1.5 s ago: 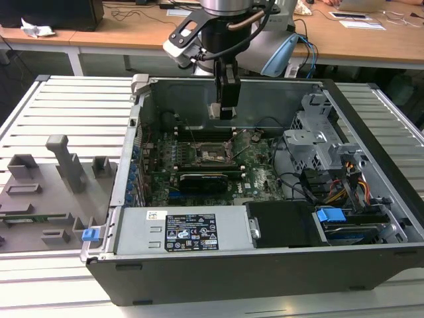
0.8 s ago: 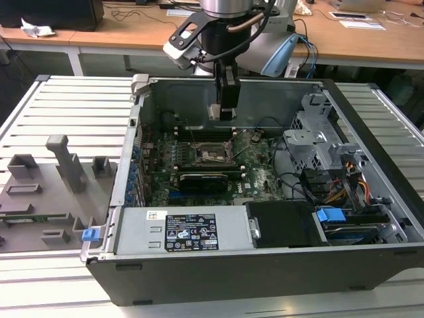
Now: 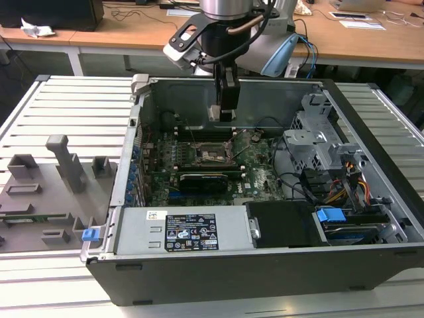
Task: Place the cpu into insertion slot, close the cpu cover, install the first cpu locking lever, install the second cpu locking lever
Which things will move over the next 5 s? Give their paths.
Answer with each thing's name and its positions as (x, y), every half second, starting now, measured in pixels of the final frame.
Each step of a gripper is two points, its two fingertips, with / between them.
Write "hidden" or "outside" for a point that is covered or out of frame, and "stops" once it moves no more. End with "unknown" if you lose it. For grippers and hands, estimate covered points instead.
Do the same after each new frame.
silver CPU chip: (222, 113) (222, 114) (221, 115) (221, 116) (221, 117) (221, 118) (221, 119) (221, 120) (220, 122) stops
gripper: (225, 122)/(222, 108) (225, 123)/(222, 109) (225, 124)/(222, 109) (225, 124)/(222, 110) (225, 125)/(222, 111) (225, 126)/(221, 112) (224, 127)/(221, 113) (224, 129)/(221, 114) (224, 130)/(221, 116) stops

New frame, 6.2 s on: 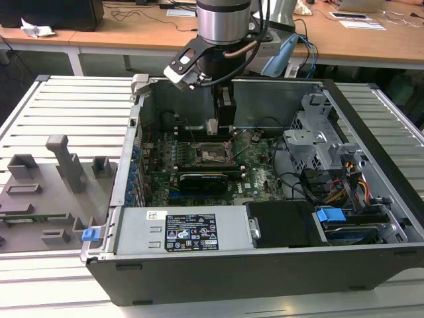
silver CPU chip: (219, 127) (219, 129) (219, 131) (219, 133) (218, 134) (218, 136) (217, 137) (217, 139) stops
gripper: (223, 136)/(220, 121) (222, 137)/(219, 123) (222, 139)/(219, 125) (222, 141)/(219, 127) (222, 142)/(219, 128) (221, 144)/(219, 129) (221, 145)/(219, 131) (221, 147)/(218, 133) stops

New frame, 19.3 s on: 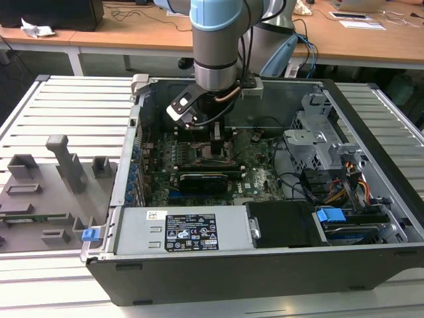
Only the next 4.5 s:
gripper: (216, 156)/(215, 148) (216, 151)/(216, 150) (216, 150)/(216, 150) (216, 150)/(216, 150) (216, 149)/(216, 149) (216, 147)/(216, 147) (216, 145)/(216, 145) (217, 140)/(217, 140) stops

